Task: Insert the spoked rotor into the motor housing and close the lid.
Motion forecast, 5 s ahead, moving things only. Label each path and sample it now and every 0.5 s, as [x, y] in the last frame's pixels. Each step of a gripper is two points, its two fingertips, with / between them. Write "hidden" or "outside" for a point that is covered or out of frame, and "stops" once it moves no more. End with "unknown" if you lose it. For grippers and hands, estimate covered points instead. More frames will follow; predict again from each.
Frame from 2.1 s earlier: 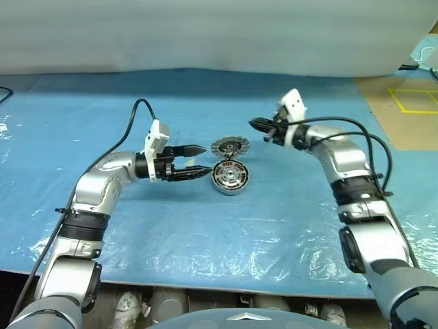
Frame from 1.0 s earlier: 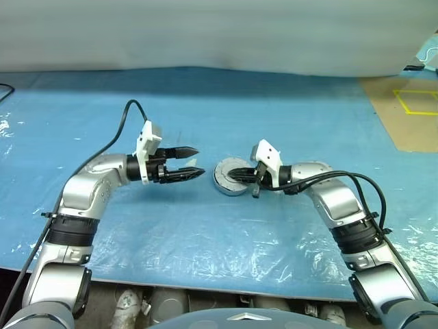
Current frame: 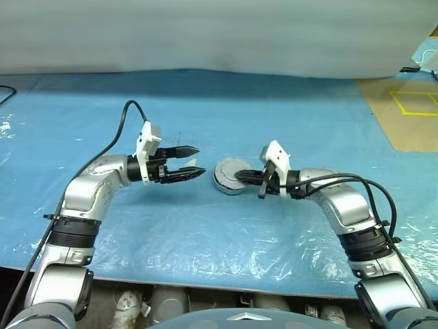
left gripper: [200, 150]/[206, 170] [203, 149]/[208, 169] [204, 148]/[210, 168] [206, 148]/[211, 168] [207, 149]/[213, 169] [207, 149]/[213, 168] [209, 161]/[216, 180] [225, 164]/[226, 167] [229, 173]/[229, 177] [226, 175]/[227, 178] [226, 174]/[226, 178]
right gripper: [235, 175]/[237, 173] [227, 172]/[240, 153] [225, 180]/[237, 158] [225, 181]/[235, 161] [225, 182]/[234, 162] [224, 182]/[235, 162] [224, 182]/[234, 162] [225, 180]/[235, 162] [225, 182]/[237, 164] [220, 180]/[233, 158] [255, 176]/[259, 176]

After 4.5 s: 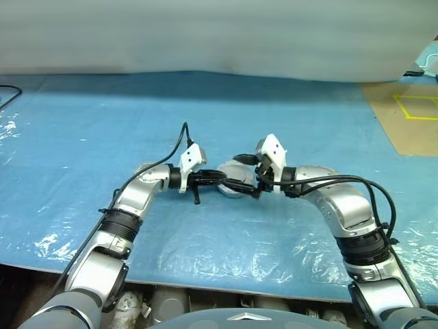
round silver motor housing: [235, 180] [235, 180] [236, 180] [224, 172] [223, 171] [223, 155] [228, 95] [224, 106] [220, 117] [216, 120] [216, 123]
round silver motor lid: [235, 177] [235, 177] [236, 178] [224, 169] [223, 169] [223, 153] [228, 92] [224, 102] [220, 112] [216, 117] [216, 119]
left gripper: [226, 175]/[227, 178] [226, 174]/[226, 178] [226, 173]/[226, 178] [219, 167]/[219, 171] [218, 169]/[218, 172] [183, 136]/[179, 141] [178, 142]/[174, 148] [190, 130]/[189, 140] [202, 119]/[204, 132] [212, 115]/[210, 131] [222, 112]/[216, 128]
right gripper: [220, 180]/[233, 158] [255, 176]/[259, 176] [235, 183]/[241, 191] [230, 180]/[234, 186] [229, 180]/[233, 186] [228, 165]/[231, 171] [231, 107]/[232, 117] [227, 116]/[229, 126] [223, 125]/[225, 135] [220, 130]/[222, 139] [220, 133]/[223, 141]

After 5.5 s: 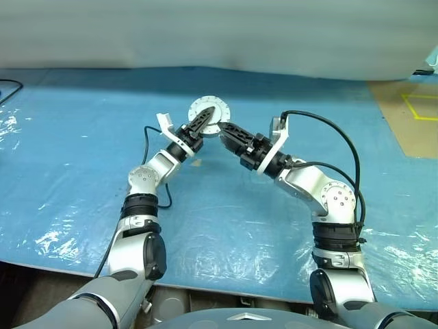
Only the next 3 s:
round silver motor housing: [209, 117] [156, 113] [171, 136] [157, 139] stops
round silver motor lid: [209, 114] [156, 111] [171, 133] [157, 136] stops
left gripper: [214, 107]/[210, 121] [161, 105]/[158, 117] [176, 127]/[171, 139] [121, 131]/[115, 149] [150, 133]/[153, 150] [180, 135]/[191, 150] [197, 136]/[214, 150]
right gripper: [218, 123]/[220, 135] [231, 133]/[234, 138] [229, 133]/[232, 138] [229, 136]/[231, 142] [242, 139]/[250, 139] [255, 141]/[269, 137] [262, 144]/[279, 137]

